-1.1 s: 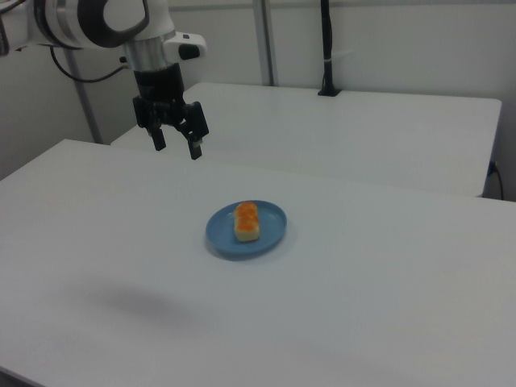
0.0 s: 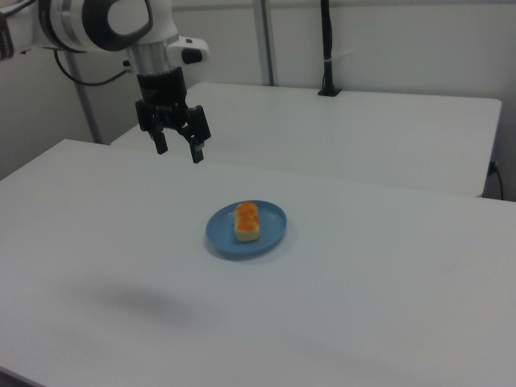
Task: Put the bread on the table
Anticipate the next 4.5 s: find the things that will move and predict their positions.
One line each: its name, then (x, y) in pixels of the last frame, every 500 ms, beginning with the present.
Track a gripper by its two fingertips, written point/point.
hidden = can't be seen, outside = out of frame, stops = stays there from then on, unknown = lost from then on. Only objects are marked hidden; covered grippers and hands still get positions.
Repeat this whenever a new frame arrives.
golden bread loaf: (247, 222) (247, 222) (247, 222) (245, 220) (241, 214) (237, 208) (220, 205) (180, 206) (174, 211) (175, 215)
gripper: (200, 161)/(167, 154) (220, 169)/(186, 164) (248, 196)/(214, 194) (258, 209)/(226, 210) (264, 221)/(235, 222) (258, 218)/(250, 218) (220, 199)/(213, 198) (185, 206)/(172, 203) (187, 208)/(161, 203) (192, 170)/(164, 166)

